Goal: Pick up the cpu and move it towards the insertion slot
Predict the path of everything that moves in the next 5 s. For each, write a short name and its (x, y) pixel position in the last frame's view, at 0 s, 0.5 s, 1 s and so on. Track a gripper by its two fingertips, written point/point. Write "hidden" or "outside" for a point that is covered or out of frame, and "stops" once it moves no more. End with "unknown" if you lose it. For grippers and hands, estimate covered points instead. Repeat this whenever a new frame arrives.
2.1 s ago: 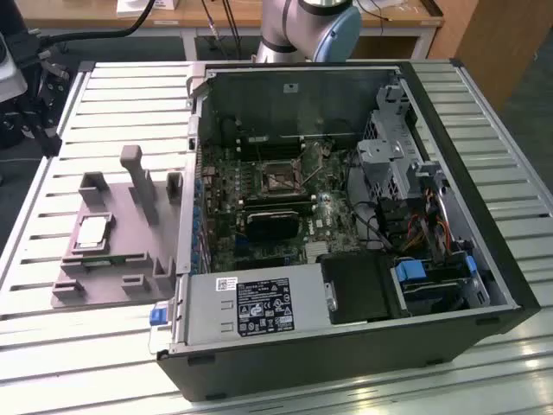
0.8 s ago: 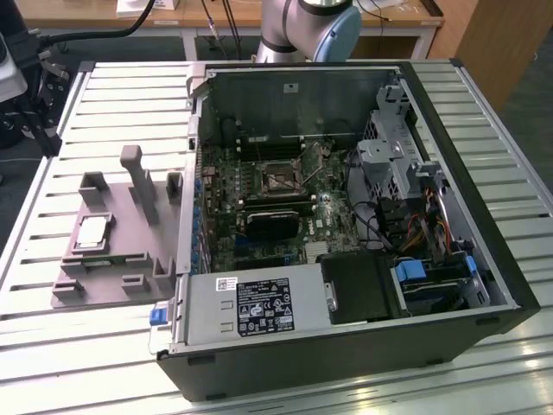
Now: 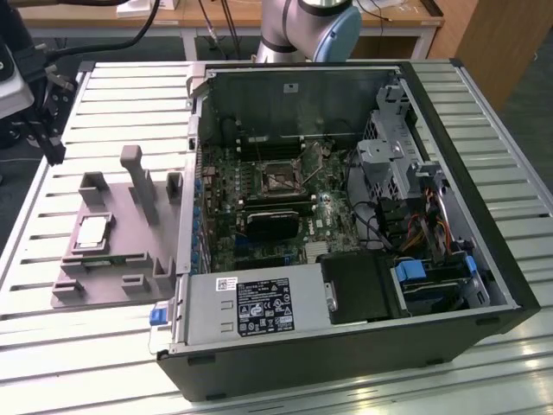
black two-finger gripper: (53, 164)/(59, 163) (55, 170)/(61, 169) (57, 175)/(63, 175) (59, 181)/(65, 180) (60, 186)/(66, 185) (62, 191)/(68, 190) (64, 196)/(70, 195) (67, 201)/(73, 201) (68, 206)/(74, 205) (70, 210)/(76, 209) (73, 214)/(79, 214)

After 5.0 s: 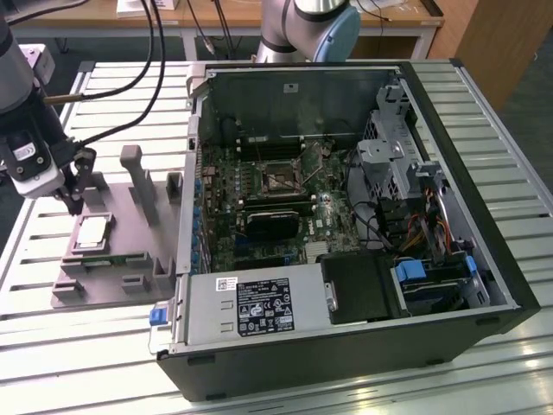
black two-finger gripper: (73, 214)/(79, 214) (76, 219)/(82, 218) (79, 222)/(85, 221) (80, 224)/(86, 223) (82, 227)/(88, 226) (83, 230)/(89, 229) (84, 232)/(90, 231) (85, 233)/(90, 232) (85, 234)/(91, 233) (80, 234)/(95, 233) (75, 235)/(101, 233)

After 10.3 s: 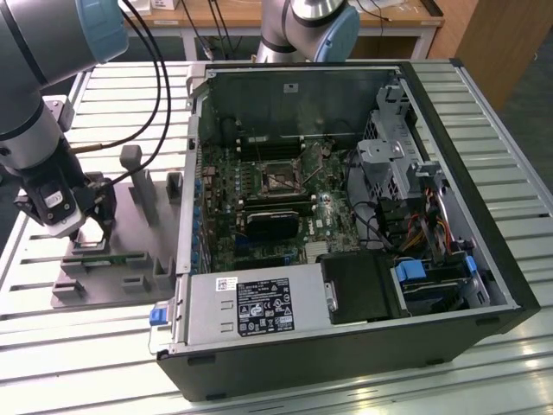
silver square CPU chip: (92, 232) (92, 232) (91, 231) (91, 230) (88, 226) (86, 222) (83, 219) (81, 215) (77, 211) (74, 206) (70, 200)
black two-finger gripper: (73, 239)/(108, 237) (76, 239)/(105, 237) (76, 239)/(105, 236) (75, 238)/(105, 235) (73, 234)/(103, 231) (70, 230)/(101, 227) (68, 226)/(99, 224) (65, 223)/(96, 220) (62, 218)/(93, 215) (58, 213)/(90, 210) (54, 207)/(87, 204)

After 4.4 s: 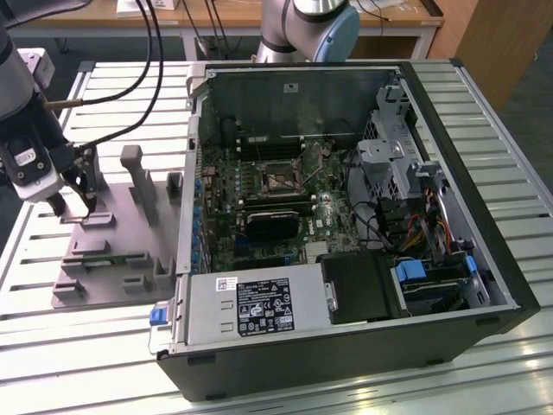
silver square CPU chip: (74, 207) (71, 201) (68, 196) (64, 190) (60, 183) (56, 177) (52, 171) (49, 164) (45, 159) (41, 152) (36, 146)
black two-finger gripper: (59, 214)/(91, 211) (55, 208)/(88, 206) (51, 203)/(85, 200) (48, 198)/(82, 195) (43, 191)/(78, 187) (39, 184)/(75, 181) (35, 178)/(71, 175) (30, 172)/(68, 169) (26, 166)/(65, 163) (22, 160)/(61, 156) (17, 153)/(58, 150)

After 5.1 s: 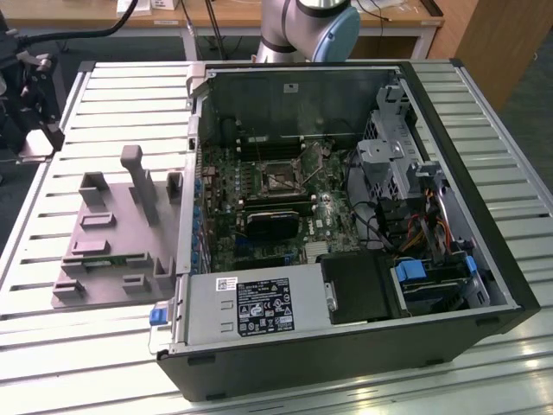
silver square CPU chip: (35, 144) (30, 136) (26, 128) (21, 120) (16, 112) (14, 105) (17, 105) (20, 105) (26, 104) (37, 104) (48, 103)
black two-finger gripper: (16, 152)/(57, 149) (10, 144)/(53, 140) (5, 137)/(48, 132) (1, 128)/(44, 124) (0, 120)/(40, 115) (0, 113)/(37, 109) (1, 113)/(40, 109) (1, 113)/(43, 108) (6, 112)/(49, 108) (17, 112)/(60, 108) (29, 111)/(71, 107)

